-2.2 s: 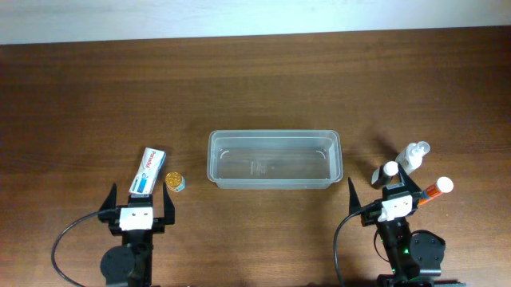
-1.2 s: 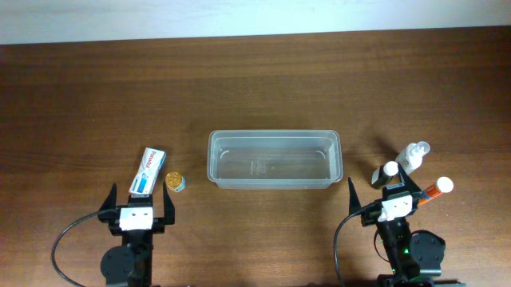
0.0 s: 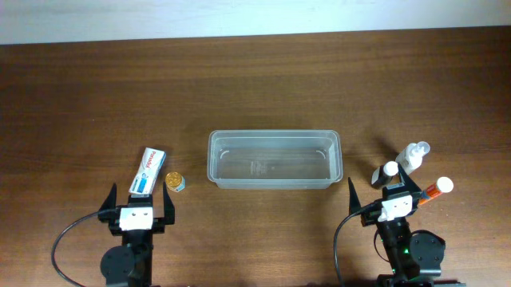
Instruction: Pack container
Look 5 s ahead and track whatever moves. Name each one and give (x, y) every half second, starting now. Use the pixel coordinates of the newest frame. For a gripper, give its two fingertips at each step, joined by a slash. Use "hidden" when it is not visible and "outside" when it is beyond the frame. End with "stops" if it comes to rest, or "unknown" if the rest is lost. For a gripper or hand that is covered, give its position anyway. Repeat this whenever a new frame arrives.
robot's left gripper: (118, 185)/(163, 184) (118, 185)/(163, 184) (118, 185)/(163, 184) (118, 185)/(163, 184) (115, 183)/(161, 181) (103, 166)/(152, 164) (112, 139)/(157, 135) (125, 143)/(167, 140) stops
robot's right gripper: (351, 179)/(393, 168) (351, 179)/(393, 168) (351, 179)/(393, 168) (351, 179)/(393, 168) (359, 176)/(401, 171) (374, 166)/(417, 167) (376, 144)/(420, 150) (367, 155)/(407, 165) (371, 157)/(408, 171) (369, 163)/(403, 176) (375, 168)/(394, 175)

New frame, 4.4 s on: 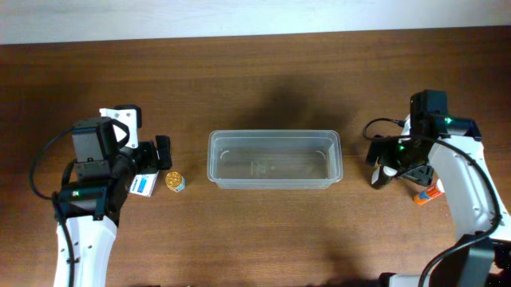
dark bottle with white cap: (384, 175) (384, 175) (384, 175) (384, 175) (383, 169) (371, 148) (340, 149) (321, 151) (323, 156) stops
robot's right gripper: (369, 162)/(406, 176) (374, 168)/(395, 176) (379, 169)/(390, 174) (381, 170)/(388, 173) (383, 173)/(389, 175) (365, 142)/(372, 142) (326, 147)/(332, 147) (319, 150)/(325, 149) (316, 154)/(331, 153) (367, 109)/(403, 115) (420, 134)/(457, 149)

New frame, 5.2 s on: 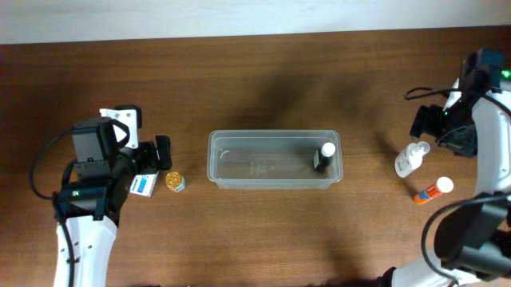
white bottle with clear cap: (411, 159) (411, 159) (411, 159) (407, 156) (381, 145) (326, 154) (315, 161) (315, 171) stops
robot's right gripper: (413, 138)/(449, 151) (407, 147)/(432, 156) (406, 153)/(420, 158) (410, 156)/(416, 158) (382, 146)/(389, 146) (330, 161)/(336, 159) (316, 164)/(322, 162) (314, 174)/(324, 171) (312, 172)/(329, 167) (381, 118)/(425, 124) (430, 154)/(469, 178)

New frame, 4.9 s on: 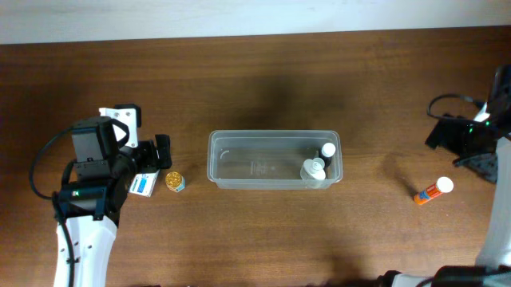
orange tube with white cap: (434, 191) (434, 191) (434, 191) (430, 194) (409, 141) (343, 119) (317, 130) (315, 141) stops
robot's right gripper: (432, 145)/(473, 169) (419, 175)/(452, 197) (428, 181)/(440, 189) (429, 184)/(436, 188) (420, 135)/(429, 137) (336, 114)/(344, 112) (314, 119)/(320, 118) (309, 131)/(315, 129) (304, 140)/(322, 135) (331, 96)/(361, 91) (413, 120)/(455, 141)

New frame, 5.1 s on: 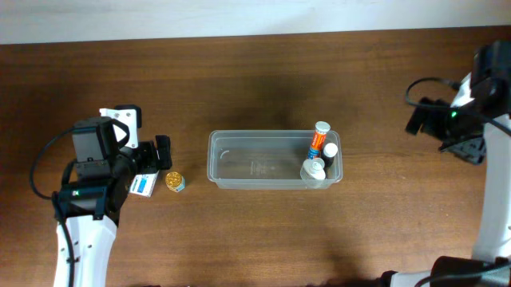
small jar with gold lid: (175, 182) (175, 182) (175, 182) (177, 181) (183, 177) hidden hidden hidden (283, 156) stops
robot's left gripper: (126, 144)/(168, 141) (149, 170)/(184, 166) (159, 183)/(185, 180) (172, 183)/(185, 182) (171, 154)/(185, 154) (222, 120)/(236, 125) (276, 154)/(288, 161) (278, 151)/(302, 165) (195, 111)/(236, 119) (116, 155)/(155, 149) (126, 172)/(162, 167)
robot's right gripper: (407, 132)/(448, 153) (390, 160)/(429, 178) stops

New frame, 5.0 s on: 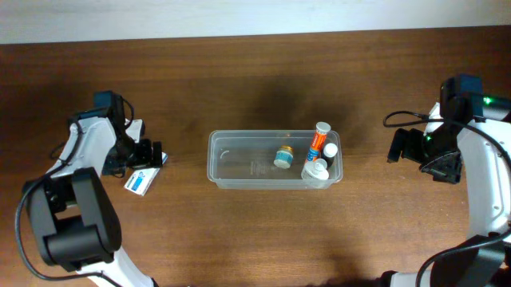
white Panadol box: (146, 171) (143, 172) (144, 161) (216, 136) (253, 162) (248, 163) stops
robot's left gripper: (126, 172)/(161, 167) (136, 176)/(155, 173) (139, 159)/(155, 158) (215, 123)/(231, 131) (245, 149)/(262, 164) (212, 115)/(239, 128) (112, 109)/(157, 104) (88, 121)/(138, 113) (98, 189)/(147, 180) (105, 215)/(153, 207) (105, 216)/(153, 207)
robot's right gripper: (390, 161)/(428, 176) (390, 161)/(428, 176) (390, 161)/(428, 176) (390, 161)/(428, 176) (390, 161)/(428, 176) (384, 153)/(424, 165) (368, 108)/(411, 112) (390, 122)/(440, 124) (391, 188)/(442, 191) (390, 190)/(440, 193) (388, 185)/(438, 185)

